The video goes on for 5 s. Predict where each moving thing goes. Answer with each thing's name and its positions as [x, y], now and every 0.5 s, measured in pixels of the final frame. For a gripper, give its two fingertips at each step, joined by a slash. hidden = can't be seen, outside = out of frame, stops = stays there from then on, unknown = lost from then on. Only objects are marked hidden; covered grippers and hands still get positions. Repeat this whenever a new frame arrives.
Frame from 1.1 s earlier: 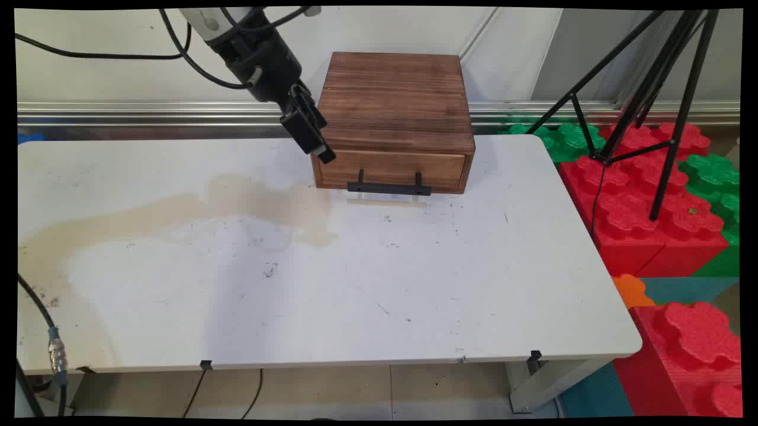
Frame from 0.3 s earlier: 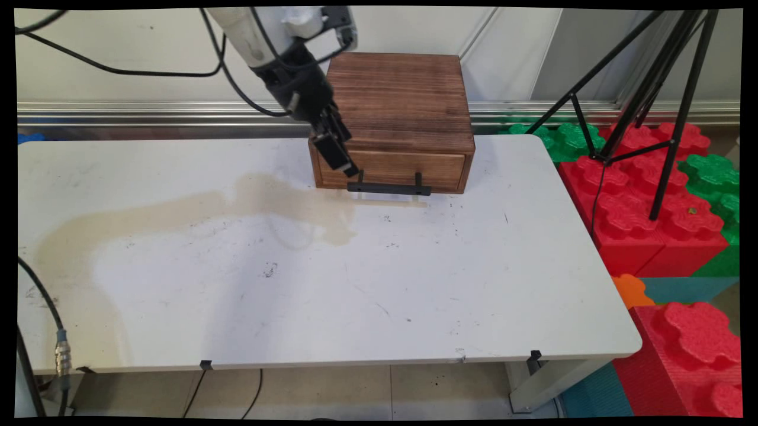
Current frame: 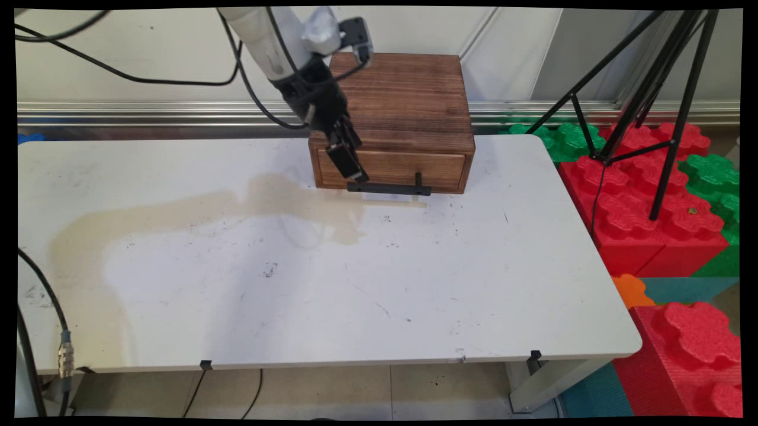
wooden drawer with black handle: [392, 133] [392, 133] [392, 133] [392, 133] [392, 133] [392, 133] [392, 135] [392, 136] [392, 143] [392, 150] [392, 159]
black two-finger gripper: [362, 180]/[356, 146] [372, 194]/[368, 160] [377, 203]/[374, 169] [376, 209]/[375, 175] [371, 213]/[374, 179] [371, 217]/[374, 183] [374, 222]/[377, 187] [378, 227]/[379, 191] [379, 238]/[380, 201] [381, 249]/[381, 212] [381, 262]/[381, 223]

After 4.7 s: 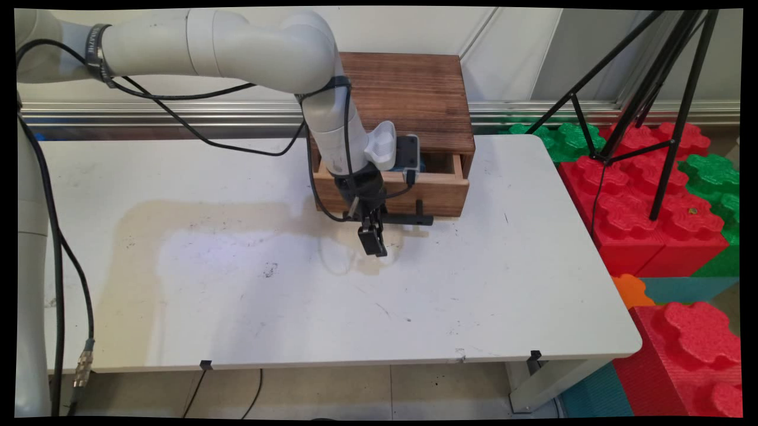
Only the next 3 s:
wooden drawer with black handle: [392, 154] [391, 163] [391, 172] [391, 180] [390, 186] [390, 192] [390, 198]
black two-finger gripper: [381, 254]/[381, 217] [380, 268]/[380, 229] [379, 282]/[379, 241] [379, 294]/[379, 251] [379, 304]/[378, 260] [379, 313]/[378, 269] [379, 323]/[378, 278]

